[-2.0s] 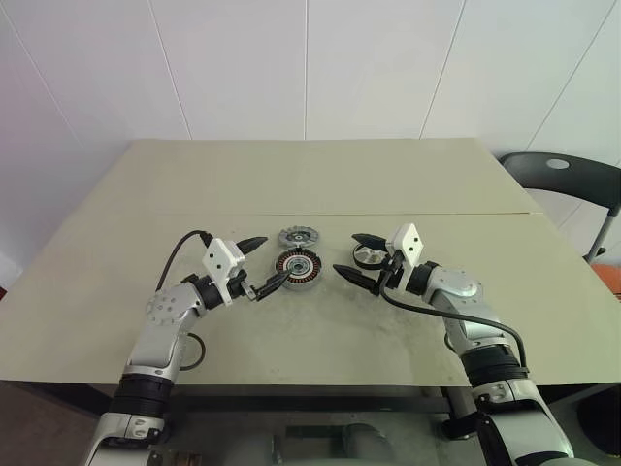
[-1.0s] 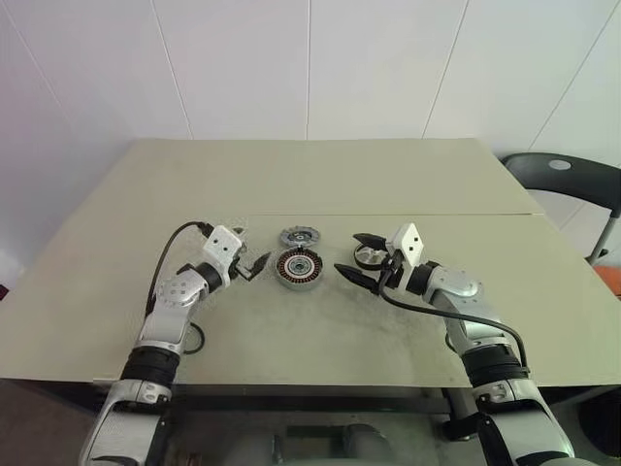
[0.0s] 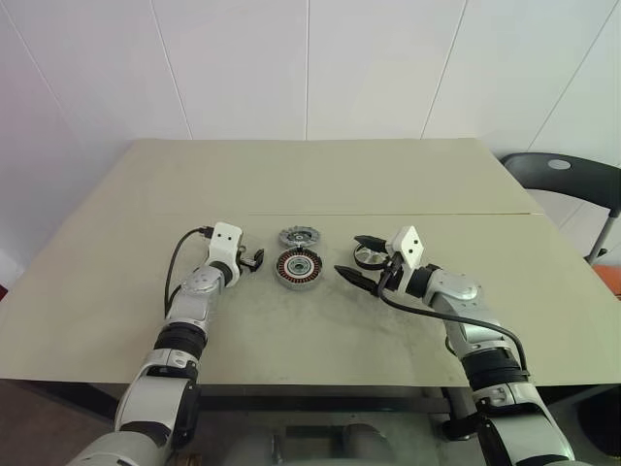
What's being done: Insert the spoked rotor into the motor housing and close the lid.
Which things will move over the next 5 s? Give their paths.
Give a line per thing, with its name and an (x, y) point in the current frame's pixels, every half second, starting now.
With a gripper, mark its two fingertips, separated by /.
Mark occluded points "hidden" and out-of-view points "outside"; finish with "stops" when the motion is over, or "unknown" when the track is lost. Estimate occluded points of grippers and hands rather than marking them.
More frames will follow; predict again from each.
left gripper: (221, 242)/(263, 249) (220, 243)/(261, 249) (218, 243)/(259, 247) (223, 243)/(250, 245) (244, 239)/(252, 242) (277, 233)/(284, 238) (301, 240)/(307, 246) (304, 249)/(309, 256) (302, 255)/(307, 261) (301, 257)/(306, 263) (299, 256)/(308, 266)

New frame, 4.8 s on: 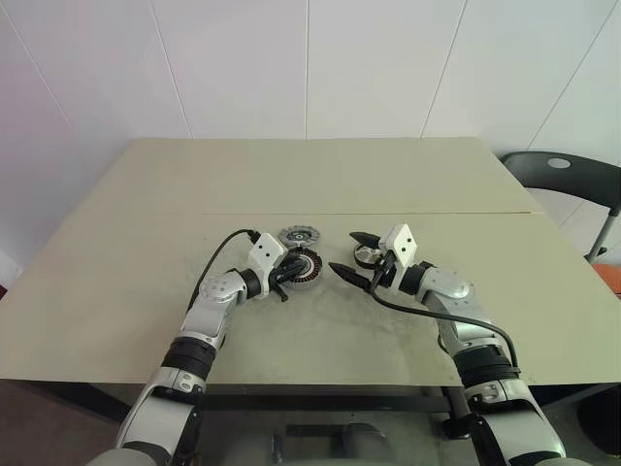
left gripper: (302, 258)/(306, 264) (294, 251)/(311, 270) (298, 249)/(308, 260) (303, 250)/(307, 254) (310, 259)/(312, 263) (297, 253)/(300, 257) (302, 240)/(305, 244) (278, 252)/(280, 256) (274, 255)/(276, 257) (277, 252)/(279, 255) (282, 251)/(284, 254)
right gripper: (329, 263)/(348, 234) (328, 262)/(348, 233) (326, 264)/(346, 234) (325, 265)/(344, 235) (325, 267)/(345, 237) (325, 267)/(345, 237) (324, 266)/(345, 238) (361, 259)/(372, 245) (379, 264)/(379, 250) (390, 272)/(380, 255) (390, 271)/(376, 251)

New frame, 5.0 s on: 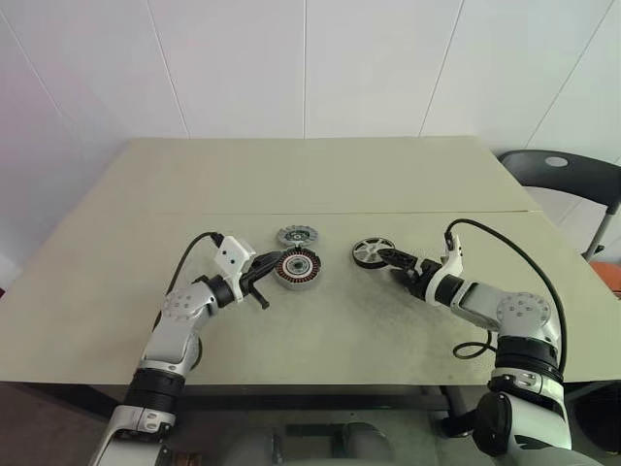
spoked rotor: (374, 253) (374, 253) (372, 245) (340, 250) (309, 254) (295, 255) (293, 258) (293, 261) (294, 262) (295, 263) (289, 265)
grey ribbed housing lid: (298, 236) (298, 236) (298, 236) (298, 236) (298, 236) (297, 235) (297, 235) (296, 235) (292, 235) (288, 236) (284, 237)
left gripper: (282, 251)/(284, 254) (283, 251)/(285, 254) (283, 251)/(285, 254) (275, 256)/(277, 259) (267, 260)/(269, 263) (265, 262)/(267, 265) (265, 264)/(267, 267) stops
right gripper: (390, 271)/(376, 251) (380, 263)/(376, 256) (378, 252)/(376, 247) (349, 255)/(346, 249) (319, 258)/(317, 252) (304, 257)/(303, 252) (303, 262)/(301, 257) (303, 265)/(301, 260) (304, 263)/(302, 258) (305, 261)/(303, 255) (305, 250)/(304, 246)

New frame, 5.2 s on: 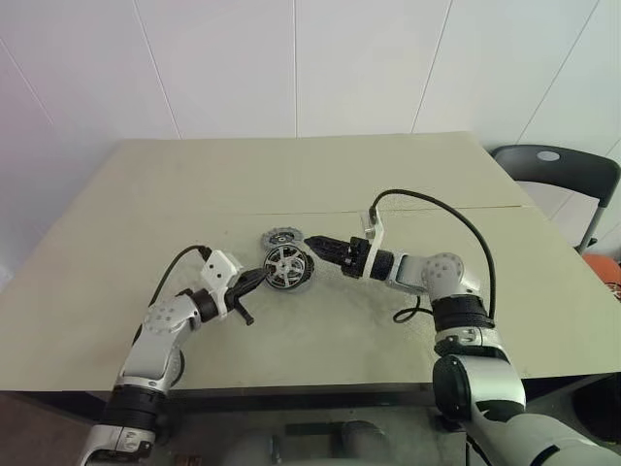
left gripper: (268, 268)/(270, 271) (270, 265)/(272, 268) (296, 250)/(299, 254) (274, 252)/(276, 255) (263, 256)/(265, 258) (259, 259)/(261, 262) (262, 259)/(264, 262) stops
right gripper: (305, 244)/(304, 240) (299, 246)/(298, 242) (297, 243)/(296, 239) (294, 252)/(295, 248) (289, 256)/(290, 252) (286, 258)/(288, 254) (288, 271)/(289, 267) (276, 257)/(278, 253) (278, 267)/(278, 263) stops

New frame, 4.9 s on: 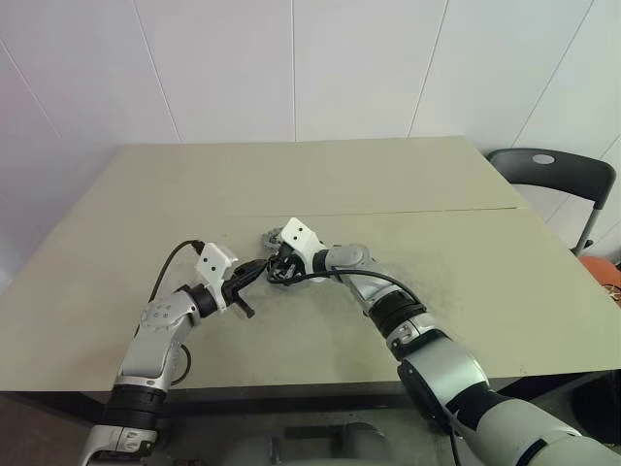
spoked rotor: (289, 267) (289, 267) (288, 270) (283, 276) (281, 280) (282, 280) (286, 279) stops
round motor housing: (289, 270) (289, 270) (288, 273) (283, 279) (281, 283) (282, 283) (286, 282) stops
right gripper: (274, 267)/(275, 263) (278, 263)/(279, 259) (281, 269)/(282, 264) (276, 274)/(277, 269) (273, 277)/(273, 272) (261, 250)/(262, 245) (266, 257)/(267, 253) (271, 272)/(272, 268) (266, 267)/(267, 262) (261, 261)/(263, 257) (280, 278)/(281, 273)

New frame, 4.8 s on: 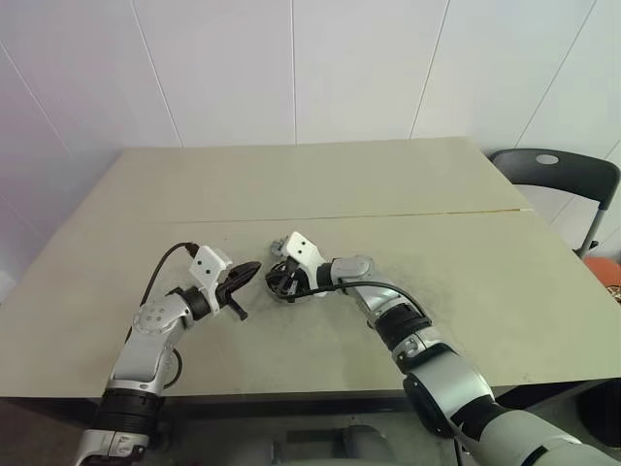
spoked rotor: (290, 280) (291, 279) (292, 279) (292, 279) (293, 278) (293, 278) (291, 272) (291, 264) (302, 269) (327, 275) (329, 267)
round motor housing: (290, 283) (291, 283) (292, 282) (292, 282) (293, 282) (293, 281) (291, 276) (291, 270) (302, 275) (327, 282) (329, 273)
grey ribbed housing lid: (290, 249) (291, 248) (292, 247) (292, 247) (293, 247) (293, 247) (293, 244) (294, 242) (304, 246) (323, 252) (339, 274)
left gripper: (260, 261)/(262, 264) (262, 263)/(264, 266) (264, 265)/(266, 268) (266, 266)/(268, 270) (265, 270)/(267, 273) (263, 271)/(265, 274) (261, 270)/(263, 273) (263, 269)/(265, 271) (270, 269)/(272, 272) (288, 270)/(290, 273) (285, 271)/(287, 274)
right gripper: (272, 279)/(273, 274) (294, 277)/(295, 273) (315, 276)/(316, 272) (334, 281)/(336, 273) (325, 298)/(319, 267) (316, 304)/(306, 264) (310, 289)/(303, 265) (312, 279)/(307, 266) (324, 283)/(320, 271) (348, 289)/(345, 279) (341, 287)/(339, 276)

